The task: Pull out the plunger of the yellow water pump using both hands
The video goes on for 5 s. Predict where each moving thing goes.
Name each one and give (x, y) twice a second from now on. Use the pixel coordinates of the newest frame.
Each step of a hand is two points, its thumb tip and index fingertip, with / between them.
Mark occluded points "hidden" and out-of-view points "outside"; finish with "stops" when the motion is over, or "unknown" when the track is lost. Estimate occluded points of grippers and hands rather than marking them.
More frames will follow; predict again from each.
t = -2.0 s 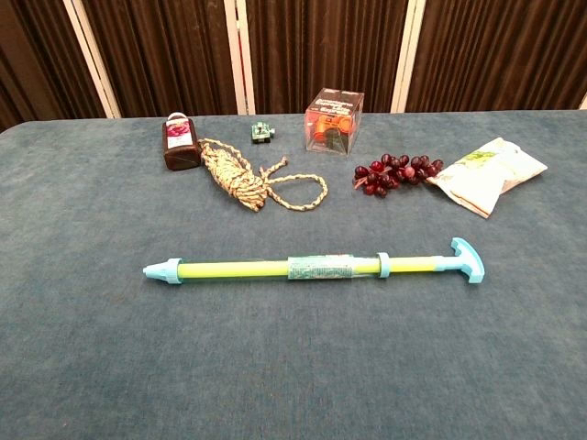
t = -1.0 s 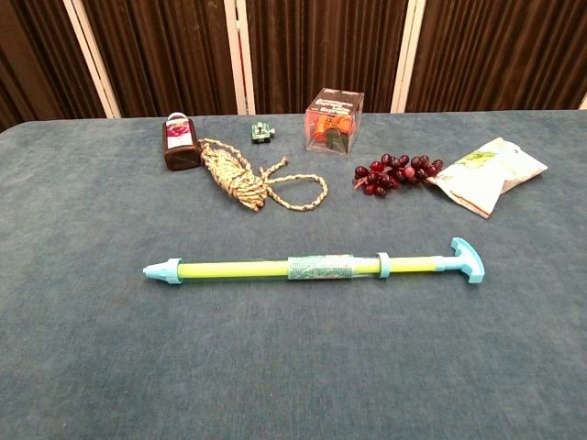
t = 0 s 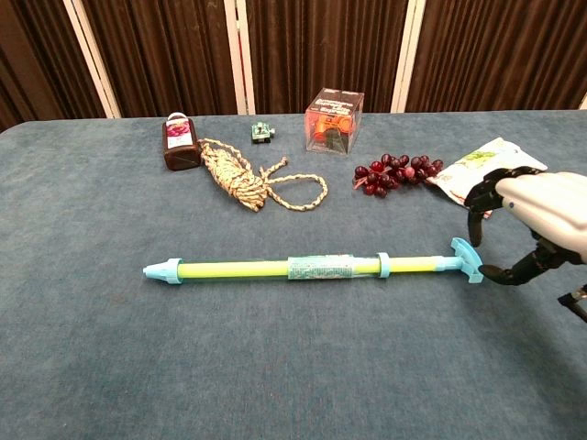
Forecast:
yellow and blue water pump: (315, 267) (315, 267) (315, 269) (317, 269) (322, 268) (318, 250) (319, 247) (323, 246) (330, 246) (336, 246) (338, 245)
left robot hand: outside outside outside outside outside outside (26, 192)/(46, 139) (99, 229)/(115, 181) (152, 257)/(162, 214) (175, 272)/(182, 234) (185, 278)/(189, 241)
right robot hand: (481, 269)/(475, 245) (450, 273)/(445, 250) (433, 277)/(429, 258) (440, 281)/(439, 263) (442, 287)/(444, 269) (439, 259)/(441, 240) (439, 254)/(440, 235) (444, 253)/(444, 233) (452, 251)/(452, 232) (456, 251)/(457, 232) (458, 251)/(460, 233)

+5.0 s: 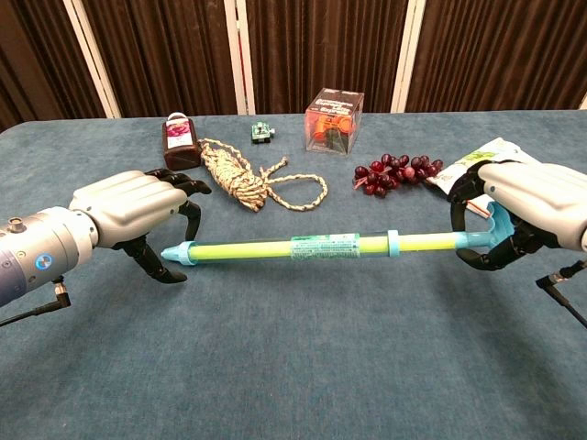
yellow and blue water pump: (338, 245) (338, 247) (341, 241) (341, 225) (334, 217) (334, 211) (336, 204) (338, 203) (354, 240) (346, 240) (342, 238)
left robot hand: (185, 278)/(189, 241) (195, 277)/(198, 243) (198, 267)/(193, 244) (192, 247)/(185, 223) (149, 249)/(143, 227) (101, 244)/(98, 222) (88, 238)/(85, 217) (82, 247)/(79, 225) (77, 253)/(115, 195) (56, 271)/(111, 173) outside
right robot hand: (458, 251)/(460, 233) (458, 252)/(459, 232) (468, 245)/(469, 225) (487, 233)/(490, 214) (529, 215)/(533, 198) (570, 210)/(574, 192) (585, 203)/(585, 185) outside outside outside outside

